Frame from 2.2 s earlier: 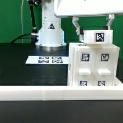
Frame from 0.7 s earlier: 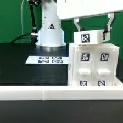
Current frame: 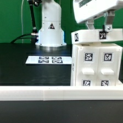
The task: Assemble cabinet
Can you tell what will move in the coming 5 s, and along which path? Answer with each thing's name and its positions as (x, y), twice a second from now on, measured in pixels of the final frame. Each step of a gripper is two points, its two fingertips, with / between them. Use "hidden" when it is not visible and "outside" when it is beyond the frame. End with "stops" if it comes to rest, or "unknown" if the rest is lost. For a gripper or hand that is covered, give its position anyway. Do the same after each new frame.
gripper: (94, 35)/(106, 32) (99, 35)/(103, 32) (98, 30)/(106, 23) (98, 27)/(109, 20) (90, 26)/(116, 18) (87, 26)/(118, 19) (86, 25)/(116, 22) (87, 25)/(111, 24) (95, 29)/(104, 30) (98, 30)/(98, 32) (97, 33)/(97, 34)

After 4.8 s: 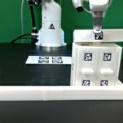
white cabinet top: (99, 36) (96, 36) (96, 36) (97, 36) (99, 36) (98, 36) (97, 36) (97, 36) (98, 37) stops
gripper: (97, 32)/(97, 34) (96, 33)/(97, 34) (94, 33)/(98, 34) (90, 33)/(102, 34) (88, 34)/(107, 34) (87, 34)/(108, 34) (89, 34)/(109, 33) (90, 36)/(104, 33) (91, 36)/(104, 33) (91, 33)/(108, 27) (88, 33)/(110, 28)

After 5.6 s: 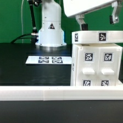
white cabinet top: (98, 37) (98, 37) (98, 37) (98, 37) (98, 37) (98, 37) (98, 37) (98, 37) (98, 37) (97, 37) (96, 38)
gripper: (86, 30)/(111, 24) (86, 31)/(115, 25) (85, 28)/(117, 25) (84, 28)/(112, 26) (87, 29)/(104, 29) (89, 29)/(97, 30) (98, 29)/(92, 30) (96, 38)/(89, 37) (93, 38)/(89, 37) (91, 38)/(90, 38) (87, 39)/(93, 38)

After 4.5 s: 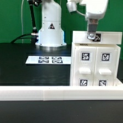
white cabinet top: (97, 37) (96, 38) (96, 39) (96, 39) (93, 40) (92, 39) (96, 38) (96, 38) stops
gripper: (91, 38)/(90, 38) (87, 39)/(93, 38) (82, 38)/(99, 38) (82, 38)/(103, 39) (83, 39)/(105, 39) (86, 39)/(105, 38) (92, 39)/(106, 39) (98, 39)/(105, 38) (98, 38)/(108, 36) (100, 31)/(112, 27) (100, 31)/(112, 27)

